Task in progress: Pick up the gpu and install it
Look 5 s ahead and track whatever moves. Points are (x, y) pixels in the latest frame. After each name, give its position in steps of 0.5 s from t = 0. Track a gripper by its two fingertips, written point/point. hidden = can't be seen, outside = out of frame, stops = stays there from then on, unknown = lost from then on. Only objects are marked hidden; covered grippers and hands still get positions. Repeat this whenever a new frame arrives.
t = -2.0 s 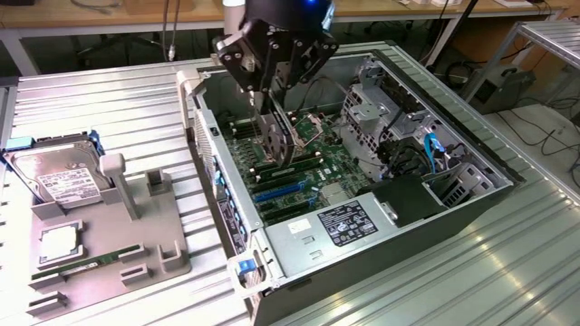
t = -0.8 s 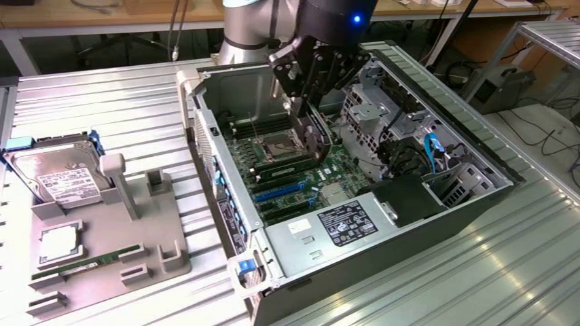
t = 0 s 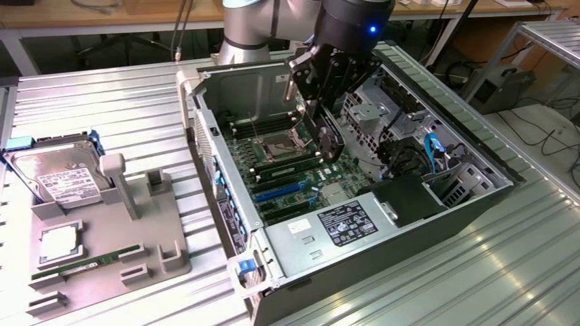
graphics card with black fan: (319, 123) (319, 123) (319, 123) (319, 123) (319, 122) (318, 121) (316, 121) (314, 121) (311, 123) (309, 124) (306, 126)
gripper: (371, 114)/(362, 115) (371, 114)/(362, 115) (371, 114)/(362, 115) (371, 114)/(362, 115) (371, 113)/(361, 115) (370, 113)/(361, 115) (368, 114)/(361, 117) (367, 115)/(360, 119) (366, 115)/(360, 120) (363, 118)/(359, 123) (362, 120)/(358, 126)

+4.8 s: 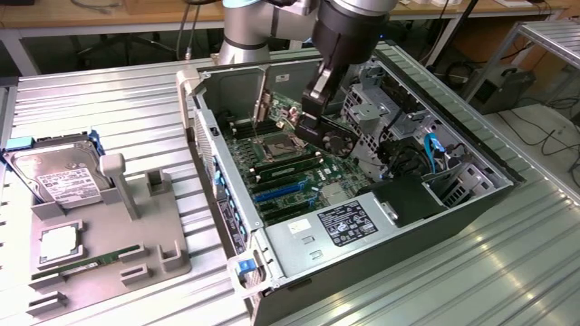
graphics card with black fan: (307, 125) (305, 128) (304, 130) (303, 132) (301, 134) (300, 137) (299, 140) (298, 143) (297, 146) (295, 149) (294, 153)
gripper: (362, 119)/(358, 125) (361, 122)/(357, 128) (359, 123)/(357, 130) (358, 125)/(357, 132) (357, 127)/(356, 134) (356, 129)/(356, 136) (355, 131)/(356, 138) (353, 134)/(356, 141) (352, 137)/(354, 144) (349, 141)/(352, 149) (346, 145)/(349, 153)

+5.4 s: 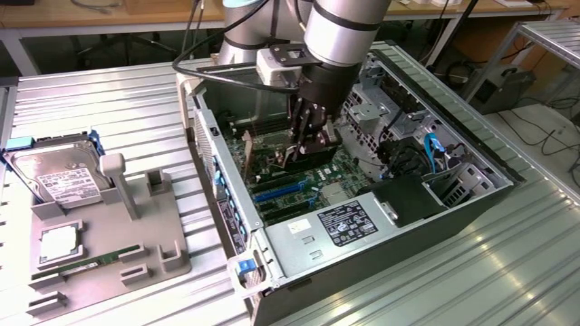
graphics card with black fan: (291, 158) (290, 160) (288, 162) (285, 164) (283, 166) (281, 169) (279, 171) (277, 174) (277, 179) (276, 182) (276, 185)
gripper: (342, 148)/(345, 156) (340, 150)/(343, 157) (336, 152)/(339, 160) (334, 154)/(338, 162) (334, 156)/(338, 163) (333, 158)/(337, 165) (331, 160)/(335, 168) (329, 165)/(333, 172) (327, 168)/(331, 176) (326, 172)/(329, 179) (325, 175)/(328, 182)

